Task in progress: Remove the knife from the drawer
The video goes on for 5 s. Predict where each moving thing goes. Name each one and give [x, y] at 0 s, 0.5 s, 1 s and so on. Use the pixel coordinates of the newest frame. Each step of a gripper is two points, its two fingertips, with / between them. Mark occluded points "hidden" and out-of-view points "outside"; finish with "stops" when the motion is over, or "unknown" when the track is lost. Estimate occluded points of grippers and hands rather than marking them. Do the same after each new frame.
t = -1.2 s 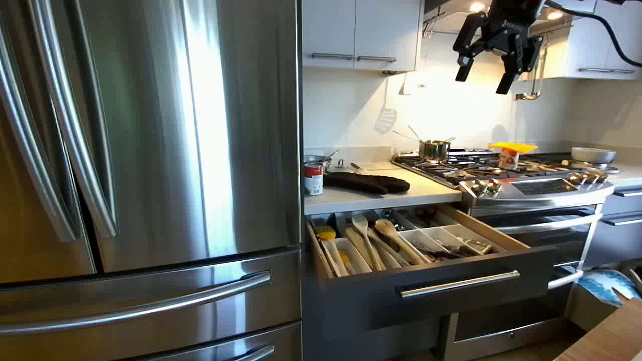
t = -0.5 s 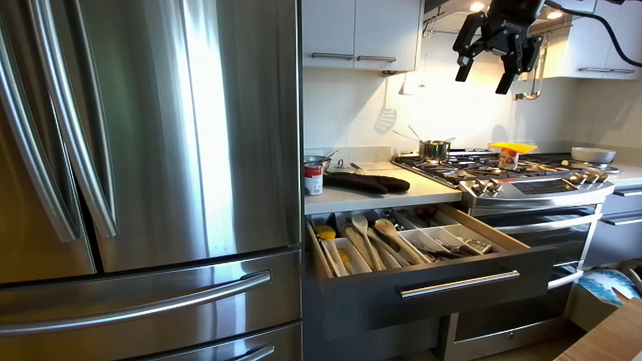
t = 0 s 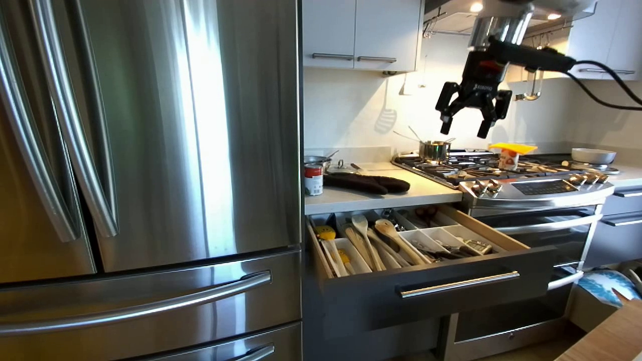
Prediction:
black-handled knife: [444, 253] [444, 253] [444, 253] [444, 253] [444, 253] [444, 253] [444, 253] [444, 253] [446, 252] [451, 240] [452, 211]
gripper: [479, 138]/[445, 136] [475, 183]/[447, 186] [473, 205]/[447, 211] [471, 205]/[445, 210] [472, 220]/[448, 226] [471, 239]/[451, 247] [462, 252]/[443, 258] [453, 254]/[443, 257] [452, 254]/[446, 256] [456, 243]/[449, 245] [462, 213]/[455, 214]

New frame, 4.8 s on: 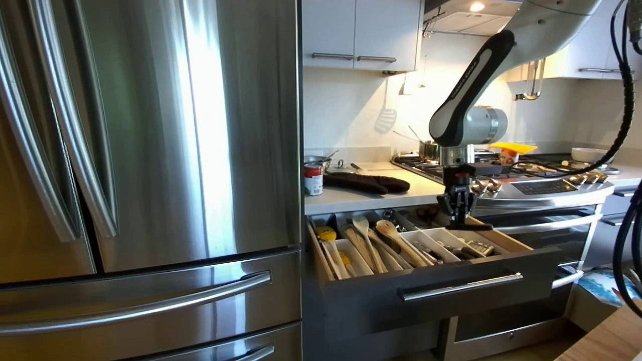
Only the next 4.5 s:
black-handled knife: [455, 226] [448, 189] [435, 167] [428, 168] [426, 172] [428, 178] [430, 182] stops
gripper: [461, 228]/[455, 229] [456, 191]/[449, 191] [443, 167]/[436, 167] [435, 167]/[429, 167] [432, 173]/[426, 174] [435, 179]/[429, 180] [439, 181]/[433, 182] [440, 183]/[434, 185] [443, 177]/[430, 181] [451, 163]/[432, 167]

